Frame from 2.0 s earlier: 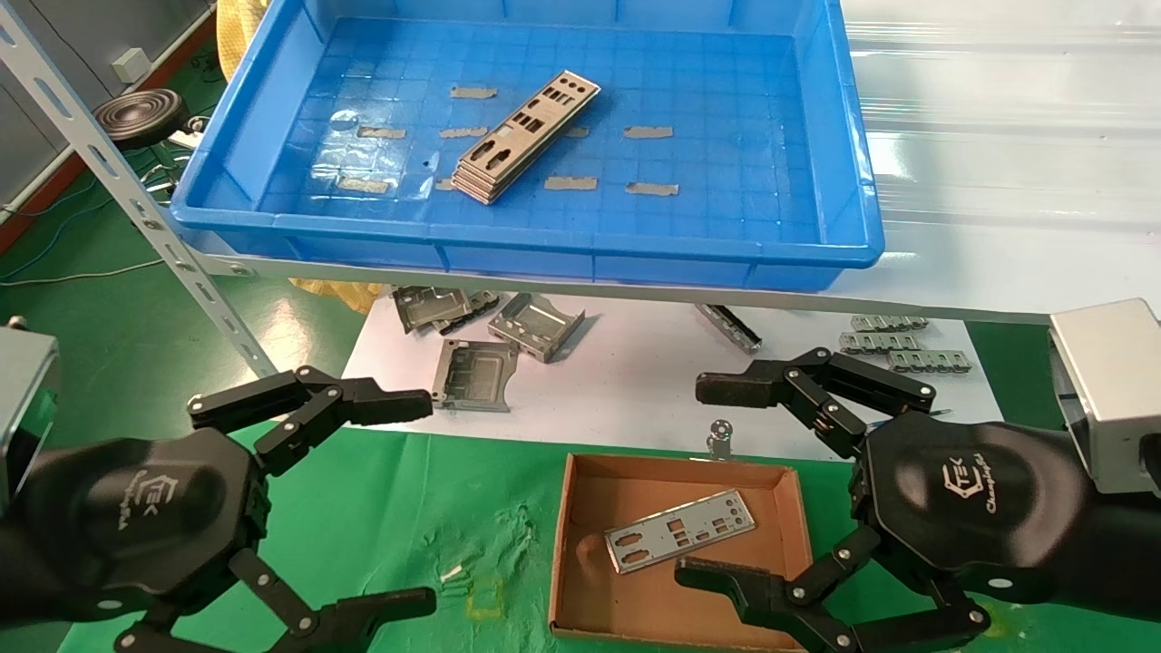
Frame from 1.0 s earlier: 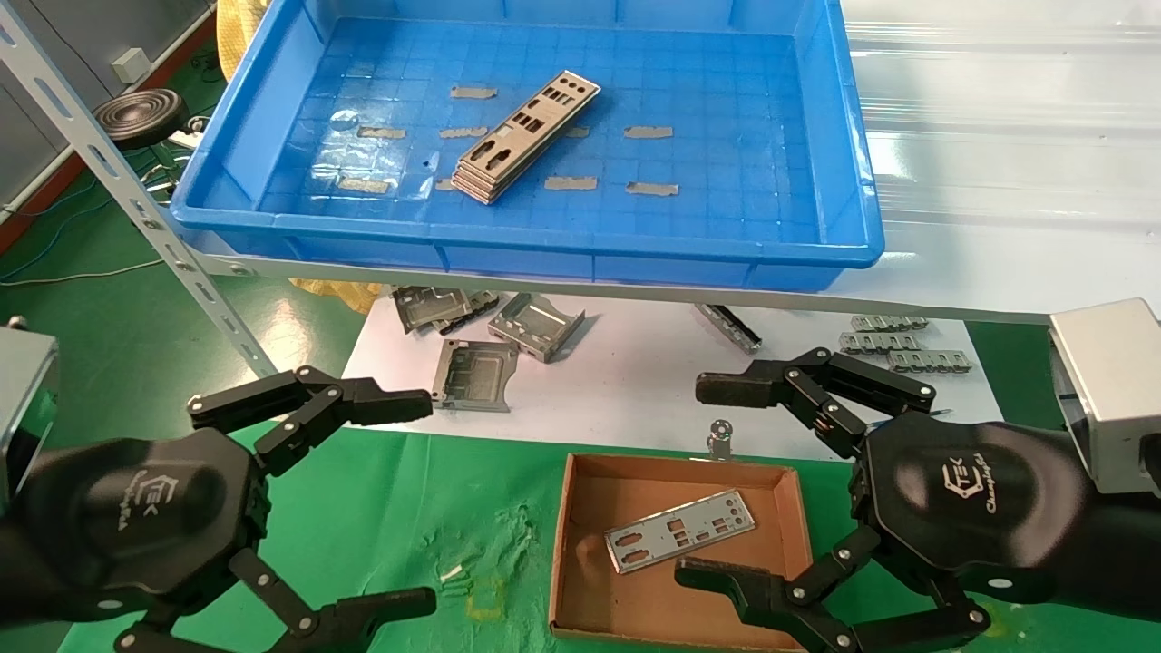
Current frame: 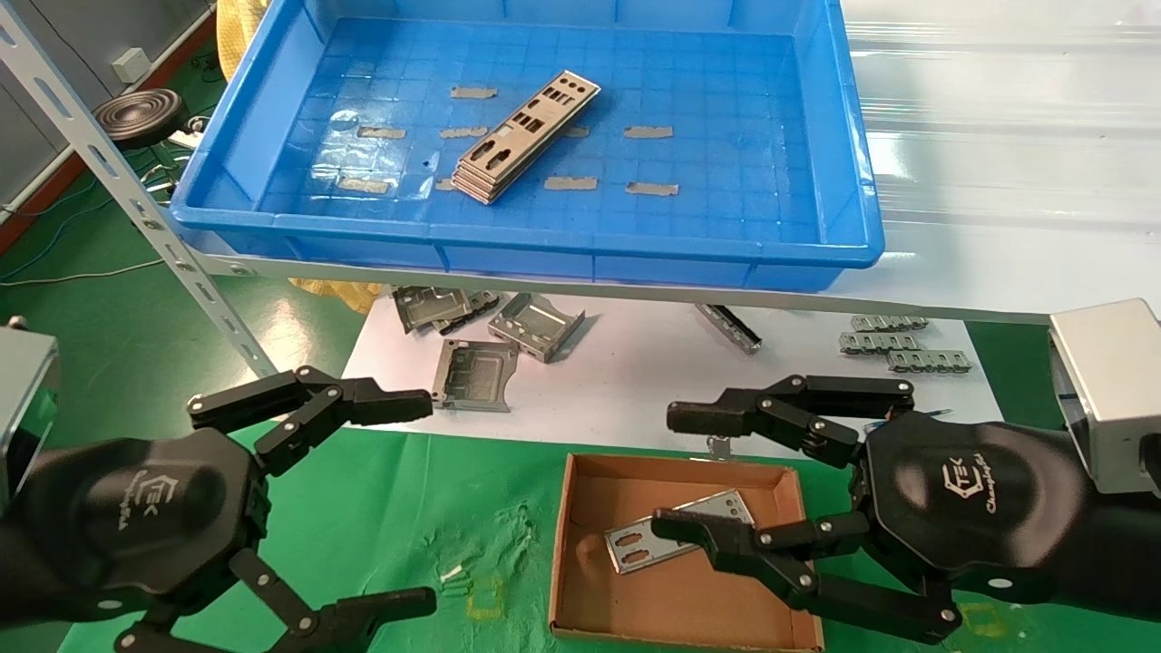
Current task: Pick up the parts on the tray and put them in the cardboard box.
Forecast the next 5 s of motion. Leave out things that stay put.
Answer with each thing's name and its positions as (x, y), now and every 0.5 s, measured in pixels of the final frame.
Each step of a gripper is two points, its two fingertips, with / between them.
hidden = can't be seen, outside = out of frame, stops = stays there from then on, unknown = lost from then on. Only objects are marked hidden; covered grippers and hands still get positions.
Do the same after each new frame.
metal I/O shield plate: (530, 125) (530, 125) (530, 125) (530, 125) (530, 125) (530, 125) (530, 125) (530, 125) (529, 123) (523, 112) (515, 91)
robot's left gripper: (420, 582)/(419, 425) (420, 582)/(419, 425) (424, 574)/(422, 419) (493, 310)/(462, 203) (556, 103)/(507, 36) (564, 96)/(511, 44) (571, 128)/(520, 78) (575, 131)/(525, 86) (569, 122)/(531, 89) (556, 100)/(534, 83) (553, 71)/(532, 55)
robot's right gripper: (667, 540)/(675, 415) (656, 497)/(660, 448) (655, 477)/(656, 466) (655, 476)/(656, 467) (655, 476)/(656, 467) (655, 483)/(657, 460) (659, 515)/(665, 433) (676, 558)/(684, 403) (687, 576)/(694, 393) stops

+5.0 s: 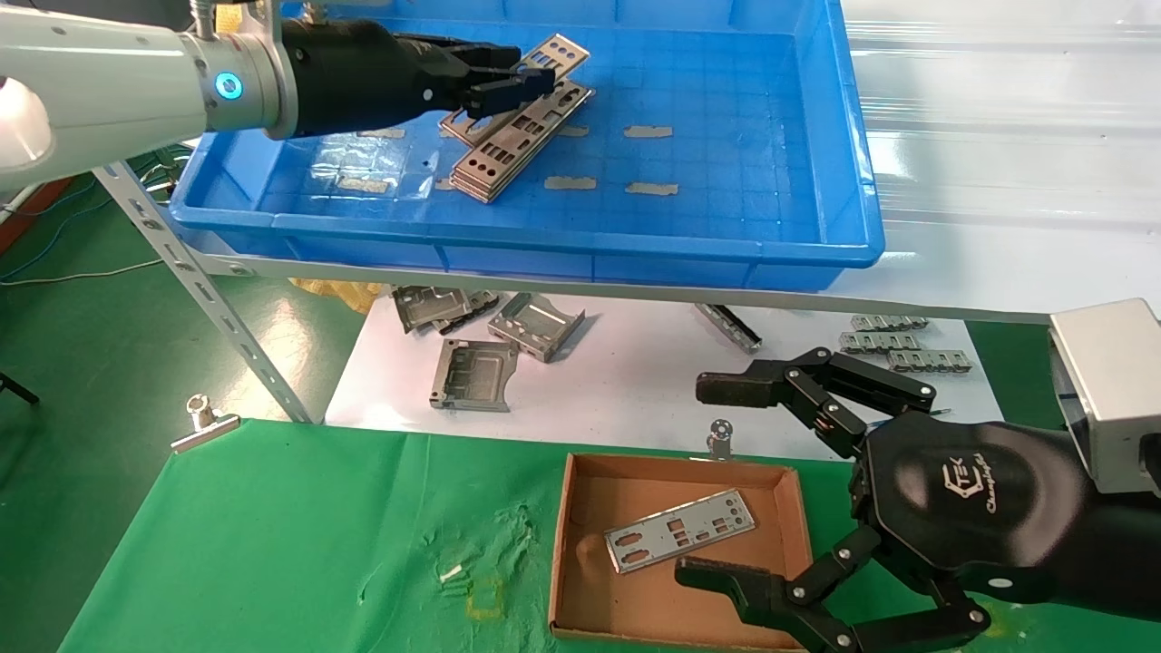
metal I/O shield plate: (515, 91) (555, 96) (579, 265) (635, 457) (667, 522) (672, 534) stops
robot's left gripper: (553, 71)/(532, 55) (591, 89)/(574, 67) (580, 251)/(574, 214) (625, 457)/(627, 418) (683, 539)/(684, 506) (691, 549)/(692, 516) (694, 550)/(692, 498) (682, 571)/(671, 482) (669, 567)/(655, 467) (623, 535)/(607, 433) (557, 517)/(541, 407)

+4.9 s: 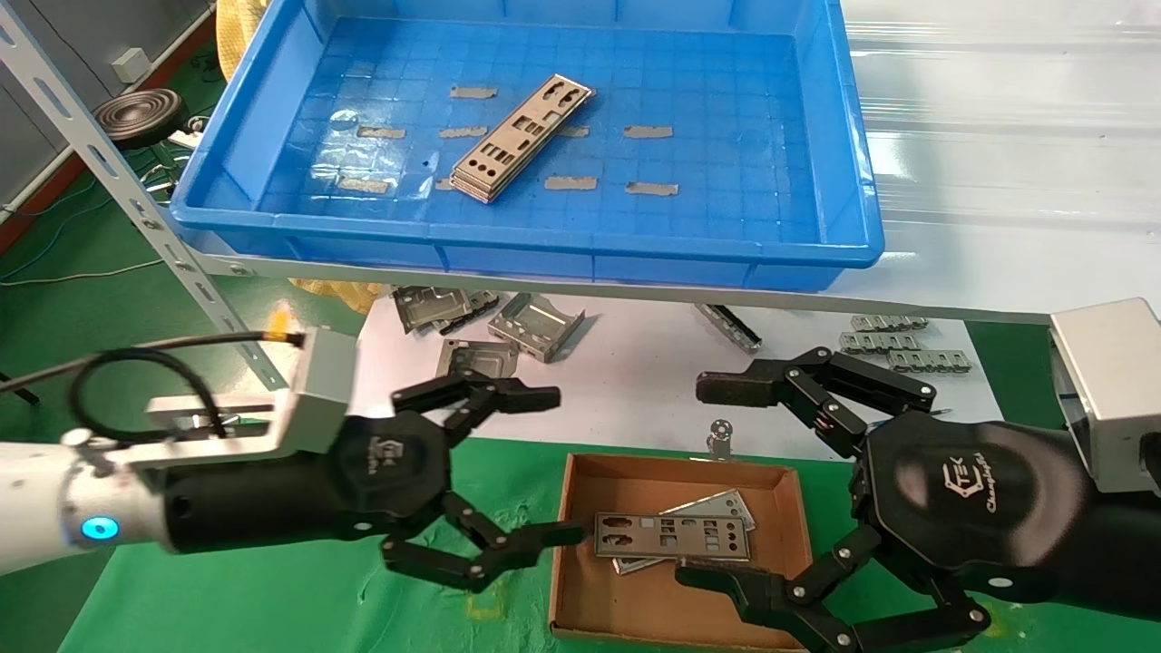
robot's left gripper: (571, 519)/(555, 411) (497, 526)/(485, 401) (426, 576)/(424, 421) (414, 591)/(415, 429) (418, 585)/(418, 426) stops

